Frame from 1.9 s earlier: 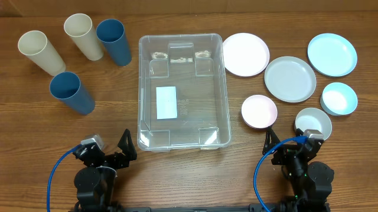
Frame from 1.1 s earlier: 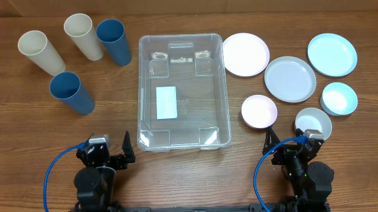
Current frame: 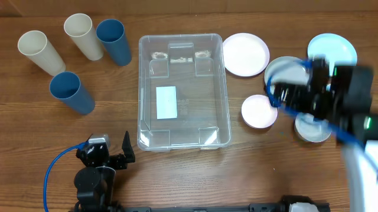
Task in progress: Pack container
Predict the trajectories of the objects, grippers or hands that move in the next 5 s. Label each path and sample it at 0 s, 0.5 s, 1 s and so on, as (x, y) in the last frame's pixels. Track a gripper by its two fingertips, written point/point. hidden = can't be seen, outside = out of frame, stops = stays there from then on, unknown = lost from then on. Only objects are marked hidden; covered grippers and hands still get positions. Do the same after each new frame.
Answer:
gray plate: (290, 79) (290, 79) (290, 79) (290, 79) (288, 78) (286, 77) (283, 76) (283, 66) (241, 87) (199, 108) (183, 117)
robot's right gripper: (265, 89)/(293, 91) (279, 64)/(310, 73) (304, 65)/(328, 79) (295, 78)/(318, 88) (297, 82)/(318, 91) (298, 89)/(308, 93) (304, 90)/(304, 90) (320, 65)/(320, 65) (281, 42)/(281, 42) (217, 89)/(217, 89) (206, 107)/(206, 107)

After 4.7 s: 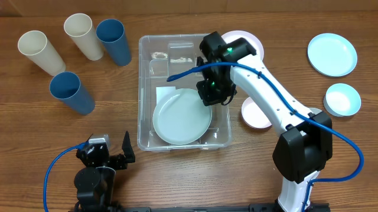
pale pink plate: (239, 52) (239, 52) (239, 52) (239, 52) (239, 52) (239, 52) (255, 42) (246, 26) (202, 35) (187, 77) (182, 117)
robot's right gripper: (207, 104)/(207, 104) (205, 102)/(205, 102) (202, 104)/(208, 102) (243, 38)/(255, 39) (260, 48)/(271, 52) (256, 59)/(265, 63) (260, 63)/(260, 63) (296, 32)/(296, 32) (228, 38)/(228, 38) (219, 66)/(219, 66) (209, 109)/(209, 109)

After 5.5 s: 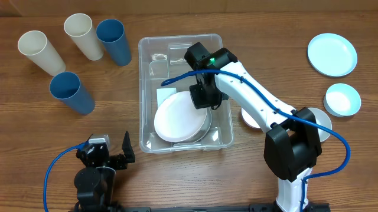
light blue plate: (332, 55) (332, 55) (332, 55) (332, 55) (332, 55) (328, 50) (299, 32) (248, 32) (208, 73) (188, 105) (186, 115)
robot's right gripper: (204, 105)/(204, 105) (199, 94)/(214, 90) (364, 26)/outside (364, 60)/(374, 72) (349, 67)/(356, 74) (347, 73)/(347, 73) (331, 32)/(331, 32) (264, 17)/(264, 17) (251, 62)/(251, 62) (212, 102)/(212, 102) (207, 102)/(208, 102)

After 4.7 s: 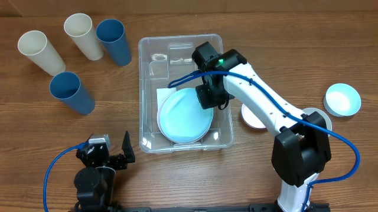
pale pink bowl: (259, 111) (259, 111) (259, 111) (259, 111) (259, 111) (259, 111) (262, 99) (218, 63) (200, 59) (198, 67) (195, 73)
robot's right gripper: (210, 104)/(210, 104) (201, 107)/(214, 103) (209, 70)/(228, 66) (254, 99)/(270, 101) (231, 102)/(247, 102) (273, 103)/(287, 110) (273, 112)/(273, 112) (244, 51)/(244, 51) (215, 54)/(215, 54) (215, 66)/(215, 66) (213, 68)/(218, 67)

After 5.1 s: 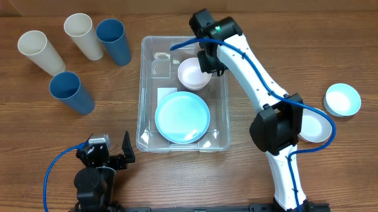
light blue bowl: (342, 100) (342, 100) (342, 100) (342, 100) (342, 100) (342, 92) (324, 62) (223, 41) (199, 65) (195, 63) (196, 72)
robot's right gripper: (214, 68)/(220, 66) (301, 29)/(310, 34) (374, 108)/outside (342, 101)/(348, 108) (361, 106)/(367, 113) (351, 113)/(351, 113) (357, 66)/(357, 66) (233, 45)/(233, 45) (216, 63)/(216, 63) (211, 65)/(211, 65) (200, 53)/(222, 52)

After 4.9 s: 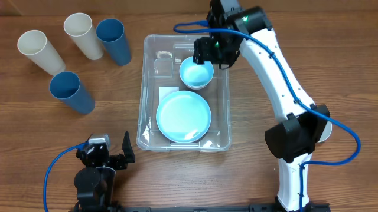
gray bowl: (313, 125) (313, 125) (313, 125) (311, 122) (307, 118) (266, 95) (215, 68) (202, 65) (199, 69) (197, 71) (197, 71)
robot's right gripper: (194, 59)/(213, 59) (283, 35)/(305, 45) (308, 111)/(323, 126) (312, 130)/(322, 144) (315, 135)/(315, 135) (313, 76)/(313, 76) (229, 59)/(229, 59) (206, 66)/(219, 66) (206, 48)/(226, 48) (314, 29)/(341, 51) (320, 31)/(346, 54)

